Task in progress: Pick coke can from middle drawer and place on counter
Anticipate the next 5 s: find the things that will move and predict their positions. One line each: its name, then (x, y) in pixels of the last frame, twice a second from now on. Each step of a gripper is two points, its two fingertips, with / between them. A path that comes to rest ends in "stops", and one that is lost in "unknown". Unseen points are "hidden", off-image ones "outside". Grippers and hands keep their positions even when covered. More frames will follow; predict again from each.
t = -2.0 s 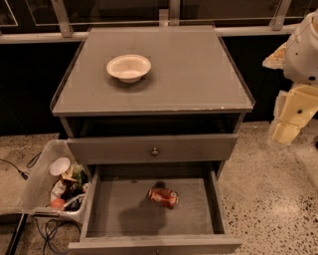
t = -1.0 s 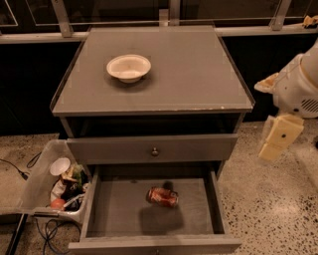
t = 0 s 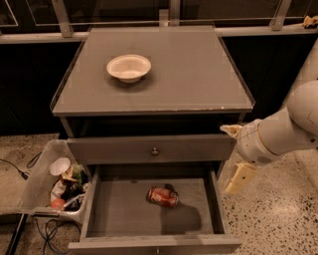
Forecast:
robot gripper with cream fingers: (221, 128)/(228, 193) (215, 131)/(220, 195) (206, 142)/(207, 203) (202, 156)/(200, 212) (198, 169)/(195, 222) (191, 174)/(189, 226) (187, 176)/(185, 227) (184, 174)/(178, 222) (181, 173)/(171, 216) (175, 176)/(163, 215) (172, 179)/(162, 212)

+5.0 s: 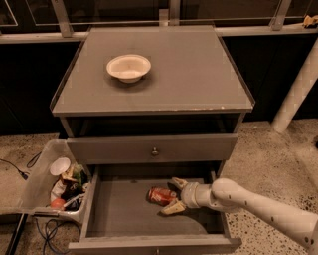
red coke can: (163, 197) (163, 195) (163, 195) (165, 194) (171, 191) (181, 183) (193, 169) (203, 155) (210, 146) (216, 137) (230, 120)
robot gripper with cream fingers: (172, 179)/(162, 212) (168, 186)/(163, 203) (168, 186)/(163, 202) (170, 185)/(165, 202) (176, 183)/(171, 200) (186, 174)/(181, 192) (199, 160)/(192, 179) (209, 146)/(201, 167) (215, 137)/(208, 158) (221, 127)/(215, 150) (235, 108)/(228, 133)

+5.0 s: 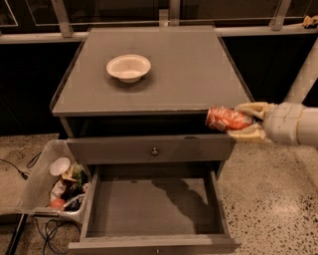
red coke can: (230, 120) (236, 99) (237, 89) (224, 78) (204, 71) (187, 71) (180, 75) (178, 76) stops
robot gripper with cream fingers: (235, 108)/(228, 133) (241, 86)/(234, 112) (244, 76)/(236, 103) (230, 65)/(223, 91) (210, 58)/(203, 82) (193, 58)/(186, 80) (187, 63)/(179, 83) (185, 66)/(176, 84) stops

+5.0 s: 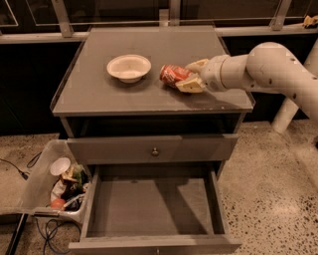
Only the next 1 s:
robot gripper with cream fingers: (185, 67)/(176, 85) (189, 64)/(177, 88) (199, 58)/(175, 99)

